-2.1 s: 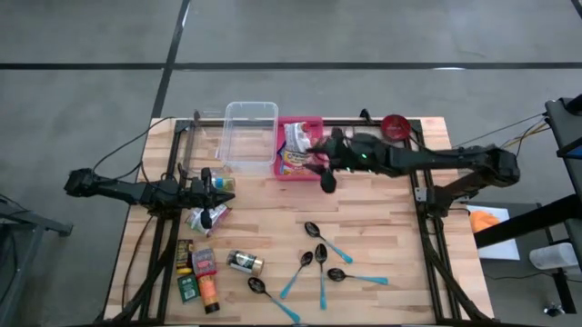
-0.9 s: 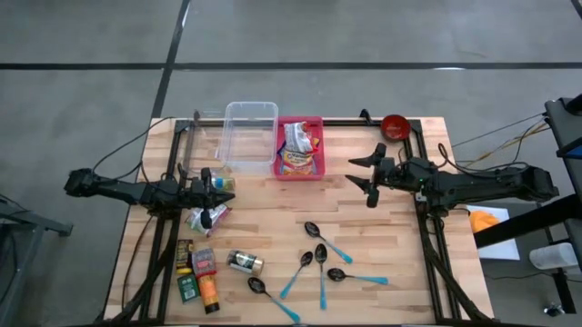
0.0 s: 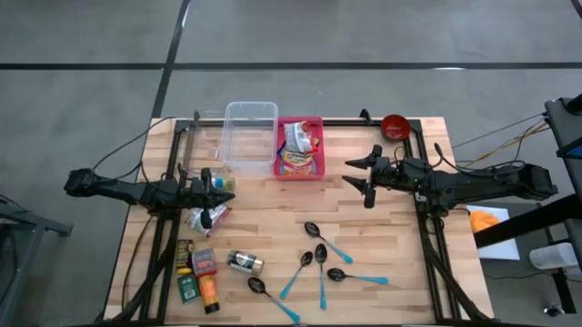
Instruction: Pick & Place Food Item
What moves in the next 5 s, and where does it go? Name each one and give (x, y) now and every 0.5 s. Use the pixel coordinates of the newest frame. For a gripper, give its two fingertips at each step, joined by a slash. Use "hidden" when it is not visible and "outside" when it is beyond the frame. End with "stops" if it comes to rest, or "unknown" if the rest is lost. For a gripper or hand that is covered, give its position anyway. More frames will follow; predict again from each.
robot's left gripper: (235, 196)/(235, 196) (235, 196)/(235, 196) (232, 190)/(232, 190) (234, 186)/(234, 186) (234, 199)/(234, 199) (233, 207)/(233, 207) (235, 207)/(235, 207) (229, 207)/(237, 216) (227, 204)/(236, 218) stops

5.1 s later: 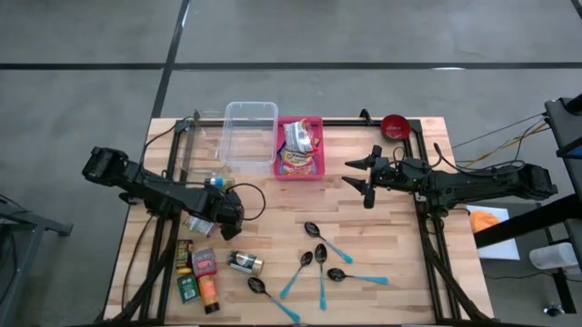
silver snack bag: (207, 218) (208, 218) (213, 217) (233, 214) (256, 201) (275, 201) (294, 190) (300, 176) (297, 156) (293, 149) (296, 154)
robot's left gripper: (225, 206)/(232, 219) (229, 212)/(231, 215) (236, 215)/(236, 215) (260, 211)/(260, 211) (277, 200)/(277, 200) (296, 202)/(296, 202) (313, 188)/(313, 188) (319, 166)/(319, 166) (309, 135)/(309, 135) (303, 136)/(303, 136) (306, 144)/(306, 144)

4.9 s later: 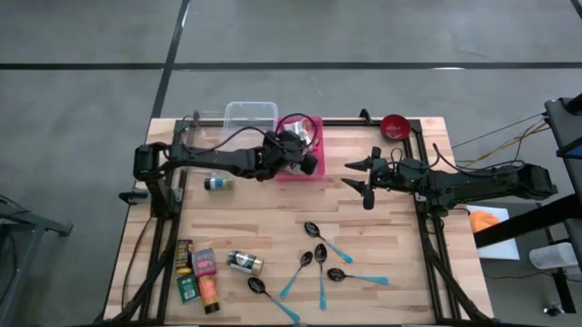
robot's left gripper: (304, 142)/(304, 142) (310, 145)/(310, 145) (304, 140)/(315, 147) (303, 138)/(319, 148) (295, 152)/(309, 167) (275, 184)/(287, 201) (258, 202)/(272, 217) (240, 237)/(259, 242) (235, 271)/(253, 255) (240, 273)/(256, 256) (242, 274)/(254, 256)

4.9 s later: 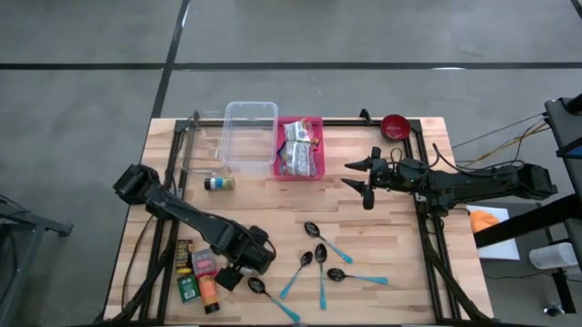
spice jar with metal lid: (245, 263) (245, 263) (245, 263) (245, 261) (250, 251) (254, 241) hidden hidden hidden hidden hidden
robot's left gripper: (242, 274)/(255, 256) (242, 274)/(253, 255) (240, 269)/(251, 252) (241, 266)/(250, 250) (239, 255)/(249, 239) (241, 237)/(257, 228) (249, 223)/(264, 223) (255, 218)/(268, 229) stops

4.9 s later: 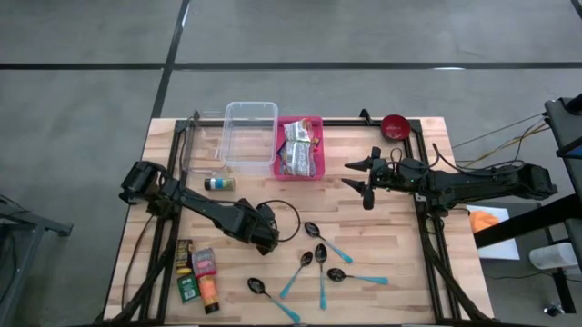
spice jar with metal lid: hidden hidden hidden hidden hidden hidden (271, 217) (265, 185) (252, 143) (241, 125) (246, 132)
robot's left gripper: (257, 217)/(267, 231) (258, 217)/(268, 231) (260, 217)/(268, 231) (260, 217)/(269, 231) (260, 218)/(268, 231) (261, 218)/(269, 231) (265, 211)/(274, 225) (263, 178)/(276, 189) (245, 135)/(261, 139) (237, 119)/(252, 121) (242, 127)/(256, 129)

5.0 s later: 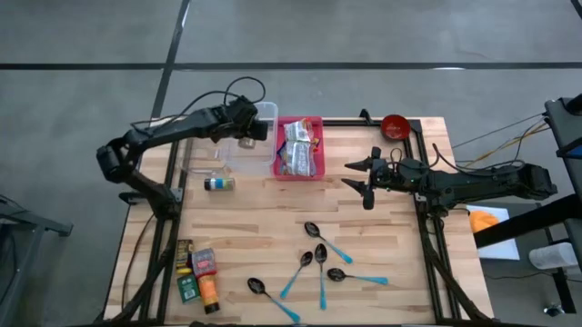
spice jar with metal lid: (246, 132) (249, 135) (251, 137) (253, 139) (254, 139) (256, 139) (256, 140) (256, 144) (256, 150) stops
robot's left gripper: (242, 127)/(256, 129) (244, 130)/(259, 132) (250, 132)/(264, 134) (247, 137)/(261, 139) (249, 136)/(263, 138) (255, 131)/(265, 141) (257, 132)/(264, 144) (258, 139)/(264, 151) (256, 148)/(262, 159) stops

